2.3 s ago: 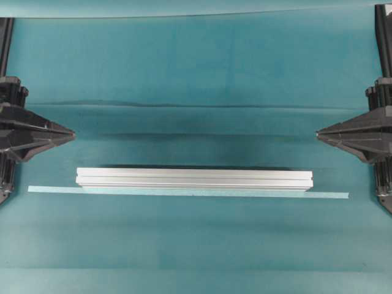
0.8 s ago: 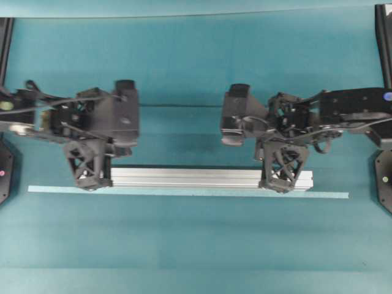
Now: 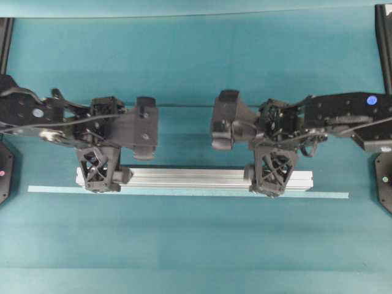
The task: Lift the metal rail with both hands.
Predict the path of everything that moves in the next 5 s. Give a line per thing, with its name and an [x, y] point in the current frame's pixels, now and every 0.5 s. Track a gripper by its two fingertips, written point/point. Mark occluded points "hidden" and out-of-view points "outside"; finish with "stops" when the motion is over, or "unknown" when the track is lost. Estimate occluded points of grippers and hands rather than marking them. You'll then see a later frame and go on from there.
silver metal rail: [194, 179] [194, 179] [194, 179] [194, 179] [194, 179] [194, 178] [194, 175] [194, 172] [193, 164] [191, 151] [194, 137]
robot's left gripper: [144, 141]/[140, 181] [146, 149]/[140, 189] [151, 158]/[146, 197] [150, 162]/[146, 200] [151, 164]/[147, 201] [150, 177]/[148, 191] [151, 178]/[149, 192] [147, 174]/[145, 189] [140, 162]/[138, 178] [138, 147]/[137, 164] [138, 130]/[137, 149]
robot's right gripper: [244, 184]/[248, 149] [240, 192]/[242, 154] [243, 197]/[245, 160] [239, 201]/[241, 165] [242, 201]/[244, 165] [244, 191]/[245, 176] [244, 192]/[245, 177] [247, 189]/[248, 173] [251, 177]/[253, 160] [252, 166]/[253, 148] [260, 155]/[261, 135]

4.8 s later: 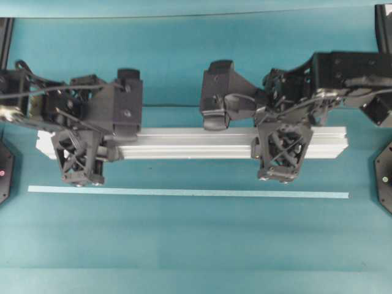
silver metal rail: [192, 143] [197, 127] [196, 113] [196, 101] [196, 96] [194, 96] [194, 109] [192, 127] [194, 141] [197, 151] [197, 162]
robot's left gripper: [137, 137]/[136, 155] [136, 121]/[135, 141] [134, 105]/[133, 127] [132, 94]/[130, 116] [132, 91]/[131, 114] [132, 90]/[131, 112] [135, 101]/[134, 122] [139, 124]/[137, 142] [143, 136]/[142, 153] [147, 147]/[146, 162] [147, 157]/[146, 171]
robot's right gripper: [256, 160]/[257, 141] [267, 148]/[268, 127] [274, 138]/[275, 116] [275, 125]/[276, 101] [273, 123]/[275, 100] [271, 124]/[273, 101] [266, 131]/[267, 109] [255, 147]/[256, 128] [255, 158]/[256, 140] [251, 165]/[252, 148] [246, 176]/[247, 160]

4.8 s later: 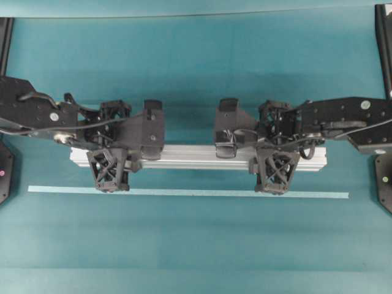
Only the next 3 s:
silver metal rail: [198, 157] [195, 169] [194, 173] [194, 176] stops
robot's left gripper: [148, 153]/[147, 168] [148, 161]/[147, 175] [145, 167]/[144, 182] [146, 169]/[146, 183] [147, 173]/[147, 187] stops
robot's right gripper: [249, 171]/[250, 155] [244, 184]/[245, 168] [245, 188]/[246, 172] [247, 191]/[247, 176] stops

